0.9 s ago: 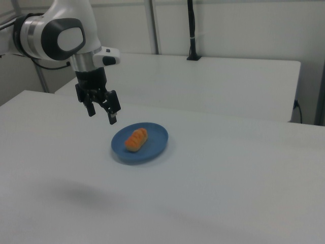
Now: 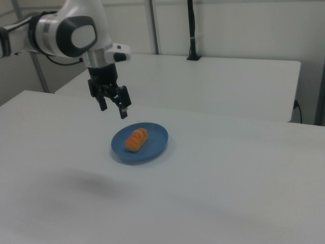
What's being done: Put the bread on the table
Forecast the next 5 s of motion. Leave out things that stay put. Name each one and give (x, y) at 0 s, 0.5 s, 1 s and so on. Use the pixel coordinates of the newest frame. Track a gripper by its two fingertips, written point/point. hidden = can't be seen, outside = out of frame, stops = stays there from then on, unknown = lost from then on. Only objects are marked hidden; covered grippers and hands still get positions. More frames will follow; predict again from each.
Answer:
golden bread loaf: (136, 140) (136, 140) (136, 140) (137, 135) (137, 130) (111, 132) (65, 139) (20, 146) (1, 154) (2, 161) (3, 165)
gripper: (125, 117)/(106, 110) (147, 126)/(130, 119) (149, 140)/(133, 133) (145, 144)/(132, 139) (141, 139)/(138, 138) (130, 109)/(128, 109) (64, 111)/(62, 110) (3, 143)/(1, 142) (2, 159)/outside (6, 167)/outside (10, 168)/outside

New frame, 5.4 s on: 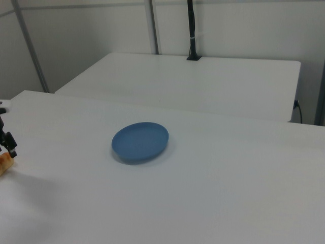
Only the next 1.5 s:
gripper: (15, 156)/(1, 151) (39, 124)/(23, 120) (90, 113)/(72, 108) (112, 115)/(92, 110)

